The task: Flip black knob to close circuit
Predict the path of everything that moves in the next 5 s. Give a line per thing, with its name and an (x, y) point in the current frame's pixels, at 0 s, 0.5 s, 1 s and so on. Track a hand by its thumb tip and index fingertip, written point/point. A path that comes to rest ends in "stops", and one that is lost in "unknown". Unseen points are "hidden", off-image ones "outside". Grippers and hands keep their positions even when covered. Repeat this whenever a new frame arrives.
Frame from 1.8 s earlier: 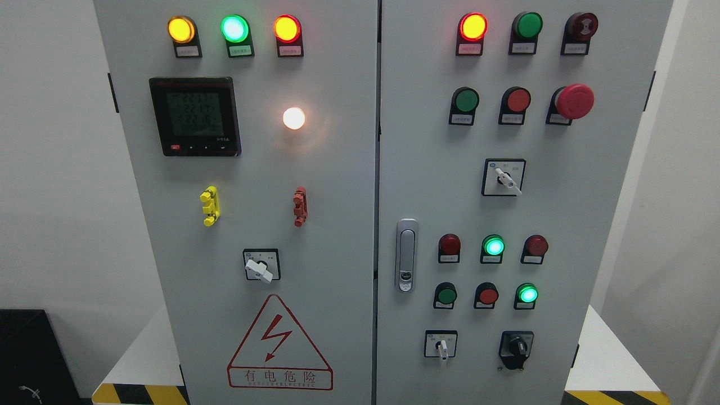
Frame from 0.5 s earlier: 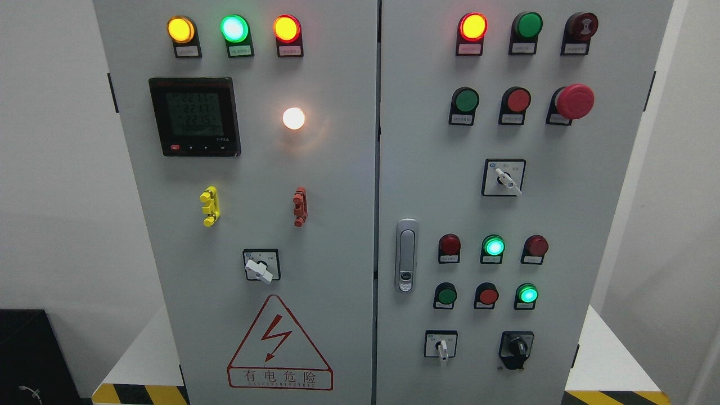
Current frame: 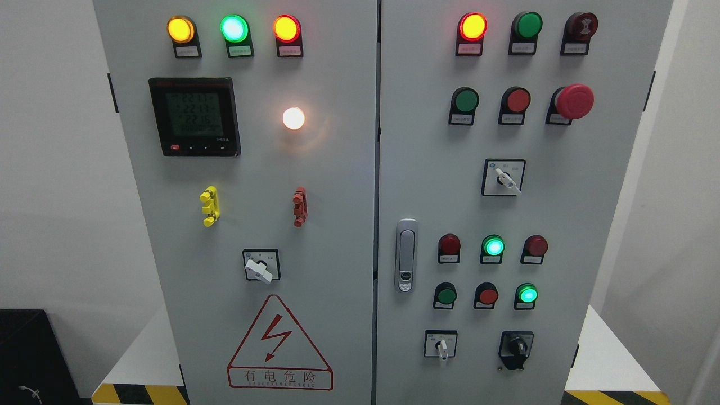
grey robot hand: outside outside outside outside outside outside outside outside (502, 404)/(544, 401) (511, 399)/(554, 400) (516, 389)/(558, 399)

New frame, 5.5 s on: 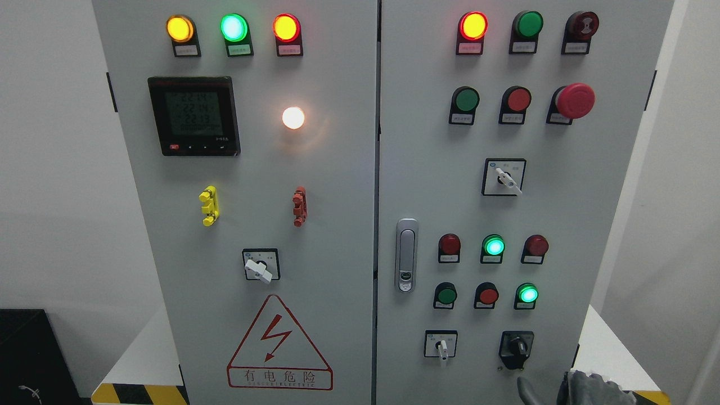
grey robot hand: (521, 379)/(561, 398) (516, 372)/(556, 393) (511, 364)/(551, 386) (509, 361)/(550, 382) (511, 360)/(552, 381) (512, 360)/(554, 381) (514, 362)/(555, 382) stops

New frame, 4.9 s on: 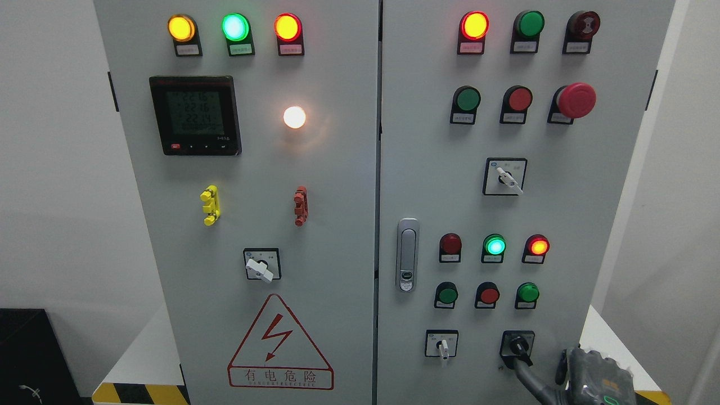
grey robot hand: (518, 362)/(559, 381) (520, 363)/(560, 381) (520, 363)/(560, 381) (521, 364)/(560, 382) (521, 364)/(560, 382) (520, 364)/(560, 382) (517, 363)/(558, 382) (513, 361)/(554, 380) (509, 362)/(551, 381) (507, 367)/(546, 385) (502, 380)/(537, 390)

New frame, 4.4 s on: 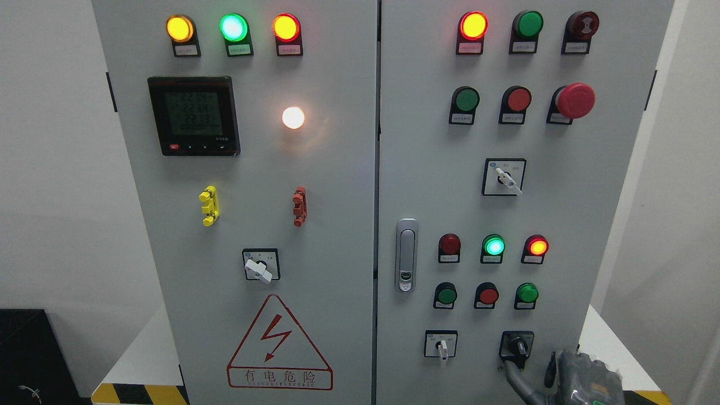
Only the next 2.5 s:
grey robot hand: (507, 364)/(548, 384) (503, 377)/(539, 389) (499, 390)/(530, 394) (495, 401)/(523, 393) (494, 404)/(520, 386) (494, 404)/(518, 386)

